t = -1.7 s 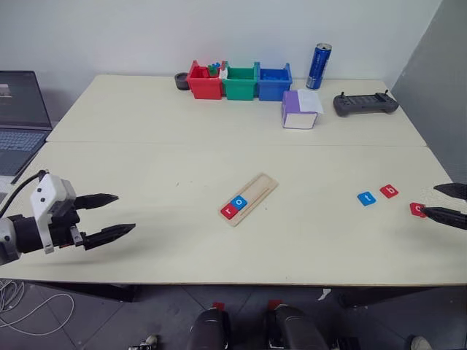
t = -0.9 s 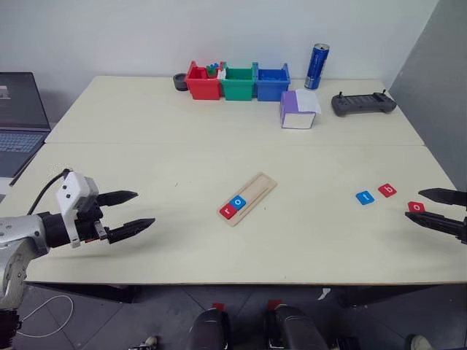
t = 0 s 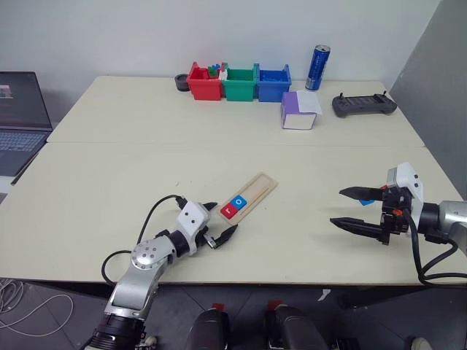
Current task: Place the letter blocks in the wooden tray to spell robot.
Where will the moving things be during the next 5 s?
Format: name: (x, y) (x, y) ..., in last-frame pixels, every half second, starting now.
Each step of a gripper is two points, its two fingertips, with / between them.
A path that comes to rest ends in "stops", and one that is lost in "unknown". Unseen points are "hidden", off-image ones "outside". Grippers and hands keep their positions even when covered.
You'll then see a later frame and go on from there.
wooden letter tray: (248, 199) (248, 199) (248, 199) (249, 199) (257, 201) (283, 215) (302, 225) (289, 217) (281, 210) (285, 212) (287, 214)
red letter r block: (229, 211) (229, 211) (229, 210) (230, 209) (237, 208) (260, 215) (276, 220) (263, 214) (256, 206) (260, 208) (262, 210)
blue letter o block: (239, 202) (239, 202) (239, 202) (240, 201) (249, 201) (274, 213) (291, 221) (278, 213) (270, 206) (274, 209) (276, 211)
left gripper: (218, 203)/(238, 225) (225, 199)/(245, 220) (229, 197)/(248, 216) (229, 197)/(247, 215) (236, 198)/(252, 216) (262, 205)/(270, 228) (281, 211)/(284, 237) (268, 205)/(272, 229) (261, 198)/(264, 221) (265, 198)/(267, 224) (260, 193)/(261, 221)
right gripper: (339, 192)/(329, 219) (336, 193)/(326, 220) (332, 195)/(322, 222) (329, 195)/(318, 222) (332, 199)/(320, 225) (348, 217)/(334, 244) (361, 230)/(345, 258) (356, 223)/(340, 251) (350, 220)/(336, 248) (349, 220)/(335, 248) (350, 216)/(335, 244)

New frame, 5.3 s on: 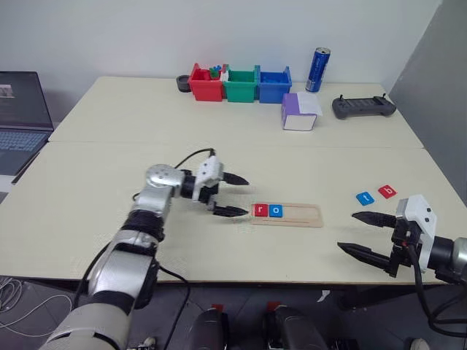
red letter b block: (387, 192) (393, 195) (391, 194) (390, 192) (390, 192) (390, 192) (387, 191) (387, 191) (388, 191) (375, 197) (341, 212)
left gripper: (250, 184)/(249, 212) (174, 192)/(176, 222) (186, 194)/(189, 225) (185, 187)/(190, 217) (189, 179)/(194, 209) (190, 181)/(195, 210) (190, 183)/(194, 212) (189, 184)/(193, 214) (190, 181)/(194, 211) (192, 178)/(196, 208) (197, 177)/(199, 207)
right gripper: (351, 215)/(337, 244) (371, 210)/(358, 238) (358, 204)/(349, 231) (356, 199)/(347, 227) (359, 195)/(348, 220) (374, 176)/(352, 192) (393, 188)/(368, 193) (406, 185)/(381, 188) (395, 190)/(377, 193) (381, 198)/(368, 201) (348, 214)/(336, 217)

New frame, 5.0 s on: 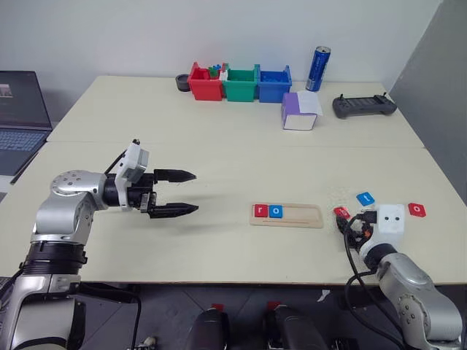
red letter b block: (341, 212) (339, 214) (343, 214) (344, 214) (349, 219) (344, 219) (343, 219) (343, 219) (342, 218) (322, 213) (292, 209)
left gripper: (197, 177)/(199, 207) (197, 183)/(200, 212) (191, 184)/(196, 214) (194, 182)/(198, 212) (197, 181)/(201, 211) (197, 183)/(201, 213) (196, 184)/(201, 213) (195, 184)/(200, 214) (194, 182)/(199, 212) (194, 183)/(200, 213) (198, 188)/(204, 218)
right gripper: (348, 214)/(336, 217) (369, 205)/(352, 227) (344, 206)/(334, 228) (347, 209)/(337, 217) (356, 218)/(341, 222) (352, 213)/(331, 220) (368, 200)/(353, 222) (353, 205)/(351, 233) (344, 208)/(341, 230) (324, 206)/(321, 221) (293, 202)/(292, 217)

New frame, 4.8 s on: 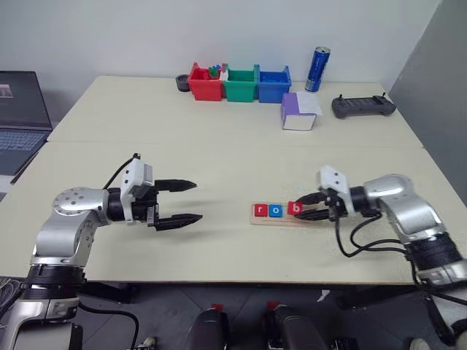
red letter b block: (295, 208) (289, 211) (289, 213) (288, 213) (284, 212) stops
right gripper: (296, 201)/(294, 216) (289, 203)/(288, 218) (289, 206)/(289, 220) (288, 205)/(287, 220) (284, 204)/(283, 219) (283, 204)/(283, 218) (283, 203)/(284, 217) (283, 202)/(284, 217) (282, 201)/(282, 217) (280, 199)/(282, 221) (295, 180)/(295, 209)

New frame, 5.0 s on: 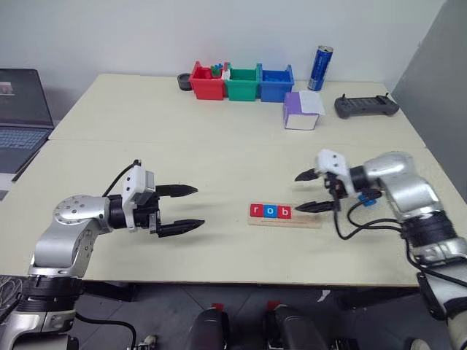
red letter o block: hidden hidden (417, 209) (414, 209) (409, 211) (378, 217) (362, 220) (347, 224) (343, 223) (337, 221) (305, 204)
left gripper: (198, 190)/(205, 221) (202, 189)/(208, 221) (205, 188)/(211, 220) (208, 188)/(213, 220) stops
right gripper: (295, 180)/(295, 209) (348, 190)/(341, 207) (402, 201)/(388, 205) (419, 206)/(403, 207) (413, 207)/(397, 211) (384, 207)/(372, 220) (371, 206)/(363, 225) (358, 204)/(355, 231) (350, 210)/(349, 232) (342, 214)/(343, 229) (309, 197)/(310, 211)

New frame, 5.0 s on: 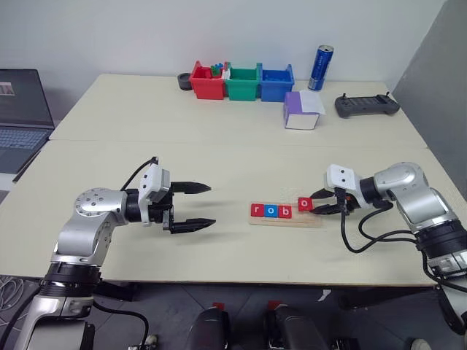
red letter o block: (305, 204) (298, 210) (296, 211) stops
right gripper: (309, 197)/(310, 211) (304, 203)/(304, 217) (300, 204)/(301, 219) (301, 203)/(301, 218) (300, 200)/(301, 221) (298, 198)/(301, 225) (299, 203)/(299, 220) (298, 217)/(297, 220) (296, 214)/(295, 217) (294, 214)/(293, 217) (294, 208)/(293, 211)

